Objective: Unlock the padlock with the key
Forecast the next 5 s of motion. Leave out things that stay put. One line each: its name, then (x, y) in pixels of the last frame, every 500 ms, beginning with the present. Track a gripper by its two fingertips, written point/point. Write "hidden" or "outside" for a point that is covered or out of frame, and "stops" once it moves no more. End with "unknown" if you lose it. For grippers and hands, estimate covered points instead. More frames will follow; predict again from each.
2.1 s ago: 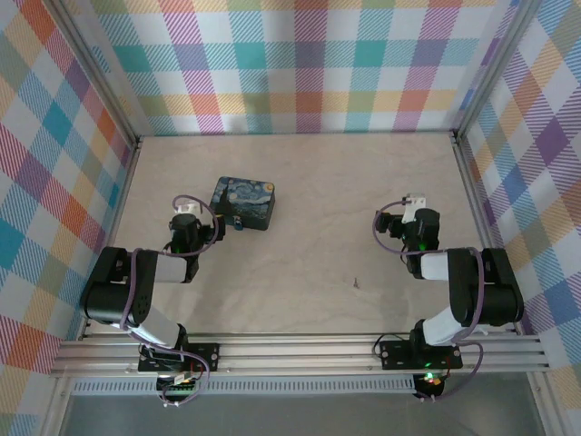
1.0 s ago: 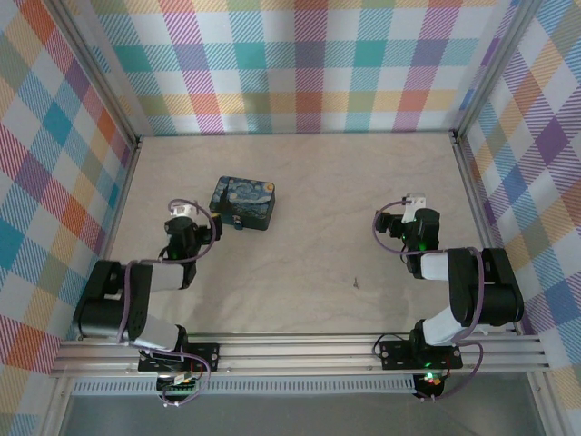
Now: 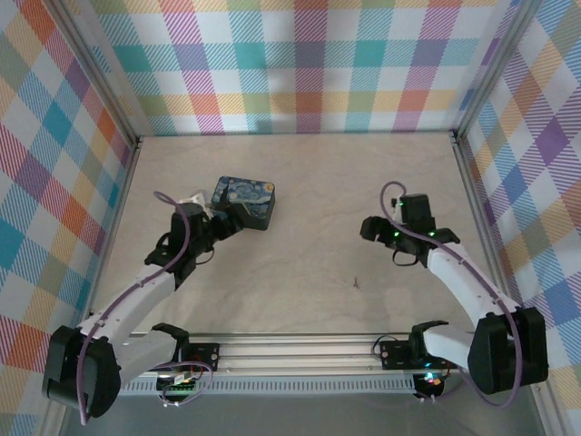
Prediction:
small metal key: (356, 283) hidden hidden hidden hidden hidden hidden hidden hidden hidden (309, 216)
robot's left gripper: (220, 222)/(243, 210) (264, 225)/(288, 219) (266, 225)/(290, 218) (266, 224)/(290, 217) (264, 224)/(289, 217) (263, 224)/(289, 218) (267, 224)/(291, 215) (286, 220)/(303, 204) (302, 223)/(310, 199) (308, 217)/(309, 193) (312, 217)/(312, 193)
robot's right gripper: (365, 229)/(388, 236) (351, 274)/(370, 277) (354, 284)/(367, 284) (354, 283)/(362, 283) (354, 285)/(359, 285) (356, 284)/(357, 284) (352, 276)/(353, 276) (344, 260)/(345, 260) (339, 241)/(340, 241) (318, 211)/(319, 211) (308, 212)/(309, 212)

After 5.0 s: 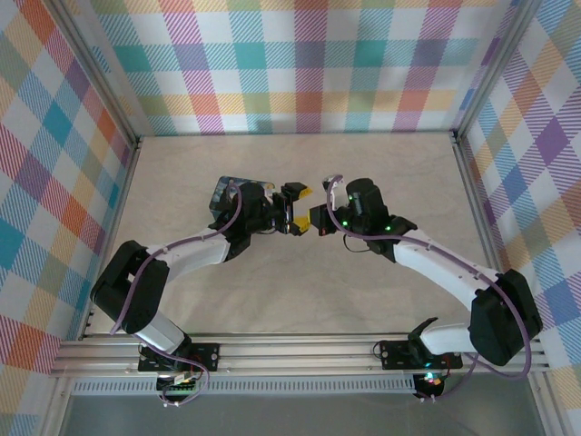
small metal key: (310, 216) (310, 213) (311, 214) (313, 216) (314, 216) (313, 209) (309, 193) (311, 191) (311, 191) (312, 192) (320, 201)
robot's left gripper: (312, 217)/(312, 193) (313, 220)/(313, 195) (312, 218)/(312, 204) (312, 212)/(312, 209) (313, 213)/(312, 211) (313, 207)/(313, 207) (310, 181)/(310, 181) (313, 180)/(313, 180) (313, 181)/(313, 181) (313, 181)/(313, 181) (292, 189)/(308, 181)
robot's right gripper: (308, 213)/(309, 212) (307, 207)/(308, 207) (309, 213)/(309, 213) (311, 214)/(311, 214) (313, 213)/(314, 213) (317, 214)/(321, 213) (317, 206)/(325, 204) (312, 201)/(318, 200) (311, 196)/(314, 196) (312, 197)/(312, 197) (323, 208)/(323, 208)

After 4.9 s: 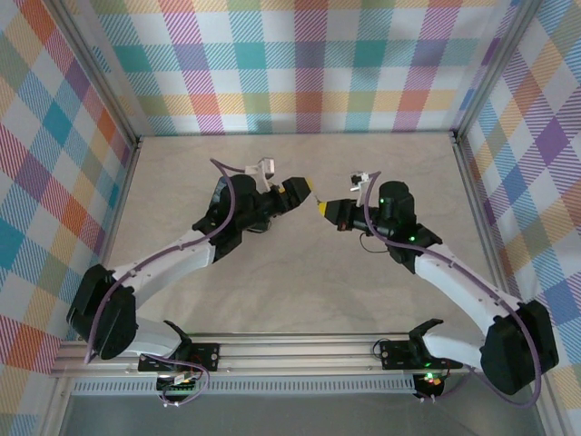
small metal key: (317, 199) (342, 218) (347, 221) (351, 222) (361, 219) (370, 216) (368, 218) (343, 221) (312, 203) (304, 196) (304, 196)
Starry Night tin box: (242, 203) (242, 203) (243, 203) (249, 204) (275, 210) (301, 216) (310, 207) stops
small blue padlock: hidden (238, 223) (238, 223) (244, 223) (263, 226) (283, 229) (296, 224) (296, 224) hidden hidden hidden
robot's left gripper: (297, 191)/(310, 184) (256, 188)/(288, 184) (259, 191)/(289, 193) (266, 195)/(294, 197) (289, 218)/(317, 220) (319, 213)/(346, 216) (326, 202)/(353, 204) (284, 187)/(311, 188) (277, 215)/(298, 218) (282, 221)/(301, 223) (287, 225)/(303, 228)
robot's right gripper: (321, 206)/(321, 206) (344, 222)/(345, 222) (349, 224)/(349, 224) (357, 226)/(357, 226) (369, 218)/(370, 218) (372, 220)/(372, 220) (369, 222)/(369, 222) (344, 224)/(345, 224) (315, 206)/(315, 206) (306, 201)/(306, 201) (306, 201)/(306, 202)

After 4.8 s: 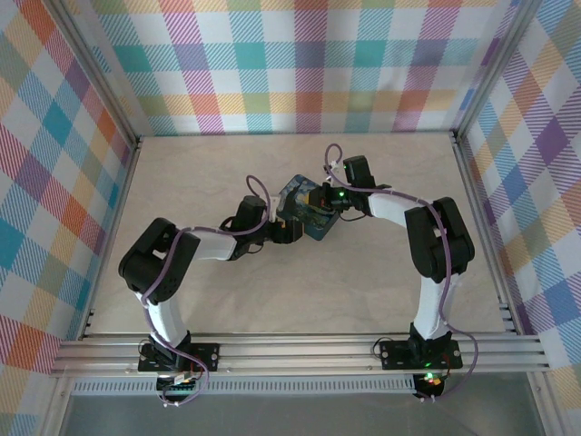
small metal key: (304, 196) (304, 196) (305, 196) (305, 196) (305, 196) (306, 197) (318, 204) (326, 229) (324, 242) (321, 240) (319, 239)
robot's left gripper: (285, 225)/(302, 227) (288, 225)/(303, 229) (294, 225)/(306, 229) (297, 227)/(305, 229) (298, 227)/(306, 229) (301, 227)/(306, 229) (302, 228)/(307, 228) (308, 226)/(312, 225) stops
robot's right gripper: (306, 201)/(306, 201) (306, 202)/(307, 202) (307, 201)/(307, 202) (307, 201)/(307, 201) (307, 201)/(308, 201) (308, 200)/(308, 200) (318, 194)/(319, 194) (328, 237)/(328, 236) (324, 247)/(324, 247) (321, 247)/(322, 247) (319, 242)/(320, 241)

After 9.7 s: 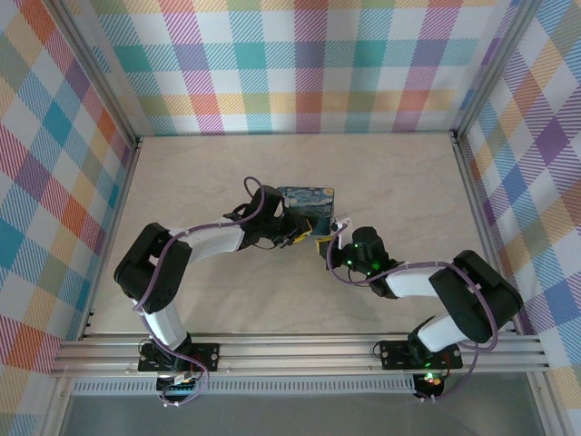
small metal key: (315, 239) (315, 238) (314, 238) (313, 237) (311, 235) (309, 234) (307, 232) stops
Starry Night tin box: (305, 211) (305, 211) (305, 211) (304, 210) (303, 209) (299, 208) (296, 206) stops
robot's right gripper: (318, 242)/(318, 242) (318, 242)/(318, 242) (317, 241)/(318, 240) (317, 239)/(317, 239) (315, 239)/(316, 238) (312, 235)/(312, 235) (309, 234)/(310, 234) stops

